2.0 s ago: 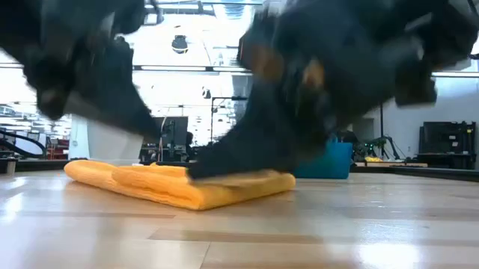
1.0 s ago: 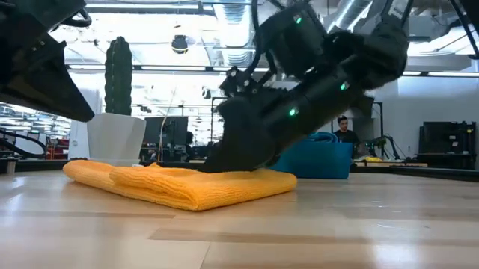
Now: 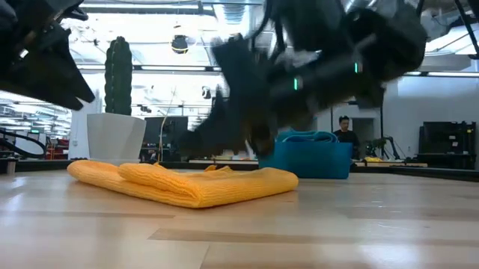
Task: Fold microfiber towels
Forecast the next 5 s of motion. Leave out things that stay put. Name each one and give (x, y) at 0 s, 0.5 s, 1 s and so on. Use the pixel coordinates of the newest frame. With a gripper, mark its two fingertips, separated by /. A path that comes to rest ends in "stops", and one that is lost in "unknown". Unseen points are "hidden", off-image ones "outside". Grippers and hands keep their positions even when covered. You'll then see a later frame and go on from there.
orange microfiber towel: (182, 184) (182, 184) (182, 184) (182, 184) (180, 184) (172, 182) (170, 175) (174, 168) (179, 161) (184, 154) (185, 156)
robot's left gripper: (82, 107)/(92, 101) (69, 167)/(84, 159) (63, 182)/(77, 176) (70, 143)/(84, 137) (63, 184)/(78, 182) (68, 174)/(68, 174) (97, 114)/(97, 114) (155, 99)/(155, 99) (189, 83)/(189, 83) (188, 80)/(188, 80) (192, 104)/(192, 104)
robot's right gripper: (175, 151)/(177, 153) (174, 74)/(175, 76) (177, 84)/(179, 86) (177, 73)/(179, 75) (179, 77)/(180, 79) (188, 38)/(189, 41) (231, 13)/(232, 16) (247, 36)/(248, 39) (253, 91)/(255, 93) (230, 169)/(232, 170) (227, 161)/(229, 163)

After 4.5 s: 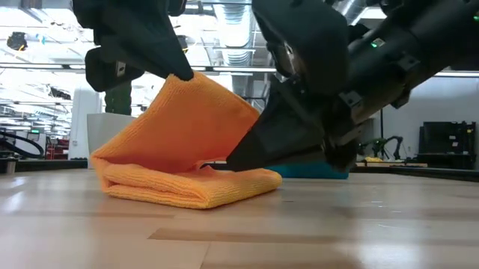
orange microfiber towel: (184, 154) (185, 156) (186, 157) (187, 162) (186, 171) (187, 179) (189, 182) (189, 182) (189, 182) (180, 179) (157, 174)
robot's left gripper: (188, 80)/(188, 80) (192, 104)/(192, 104) (203, 99)/(204, 96) (220, 87)/(222, 82) (218, 99)/(232, 65) (168, 139)/(178, 117) (131, 153)/(126, 145) (141, 146)/(124, 146) (135, 157)/(133, 158) (133, 131)/(133, 131) (86, 131)/(86, 131)
robot's right gripper: (230, 169)/(232, 170) (227, 161)/(229, 163) (245, 163)/(246, 164) (249, 168)/(250, 169) (252, 139)/(253, 139) (264, 128)/(266, 130) (310, 135)/(311, 139) (305, 134)/(308, 139) (303, 137)/(305, 141) (303, 137)/(306, 141) (292, 127)/(295, 132)

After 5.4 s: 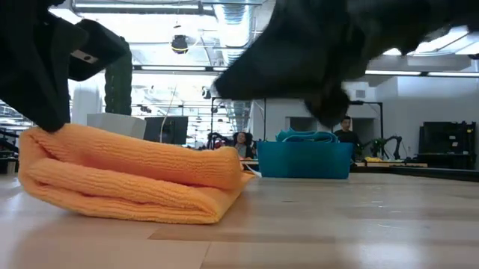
orange microfiber towel: (135, 175) (114, 167) (94, 189) (86, 195) (97, 199) (93, 201) (94, 202) (99, 202) (103, 203) (108, 203) (112, 205)
robot's left gripper: (57, 128)/(57, 128) (35, 96)/(35, 96) (23, 103)/(17, 103) (43, 17)/(31, 10) outside outside outside (138, 40)/(138, 40) (75, 223)/(75, 223) (84, 223)/(84, 223) (97, 88)/(97, 88)
robot's right gripper: (215, 97)/(219, 103) (155, 153)/(163, 159) (122, 220)/(132, 223) (136, 245)/(145, 244) (134, 212)/(144, 215) (127, 268)/(131, 267) (138, 239)/(142, 238) (130, 231)/(134, 230) (134, 191)/(138, 192) (112, 152)/(114, 153) (131, 217)/(133, 217)

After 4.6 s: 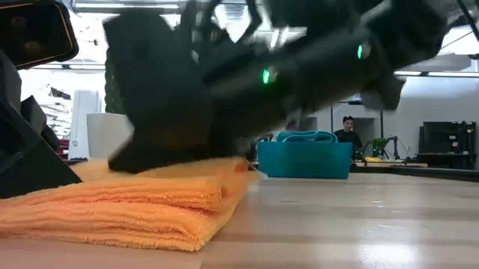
orange microfiber towel: (109, 203) (112, 206) (116, 208) (118, 209) (118, 210) (118, 208) (119, 206) (126, 203) (135, 199) (145, 195) (246, 159)
robot's left gripper: (84, 223)/(84, 223) (112, 58)/(112, 58) (147, 149)/(147, 149) (146, 139)/(146, 139) (148, 194)/(148, 194) (152, 140)/(152, 140) (129, 65)/(129, 65) outside outside outside outside
robot's right gripper: (115, 173)/(117, 174) (130, 218)/(133, 218) (119, 199)/(123, 200) (120, 198)/(123, 198) (117, 154)/(120, 155) (189, 204)/(192, 204) (198, 100)/(202, 104) (198, 83)/(211, 101) (190, 229)/(212, 217) (210, 213)/(212, 212) (250, 135)/(251, 135)

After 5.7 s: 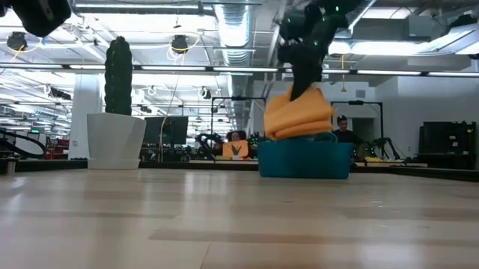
orange microfiber towel: (299, 114) (301, 130) stops
robot's left gripper: outside (114, 3)/(114, 3) outside outside (111, 23)/(110, 22) (108, 48)/(108, 47) stops
robot's right gripper: (292, 102)/(292, 102) (301, 137)/(302, 139) (301, 88)/(304, 93) (334, 8)/(333, 27) (361, 56)/(353, 79) (360, 81)/(357, 101) (365, 101)/(363, 118) stops

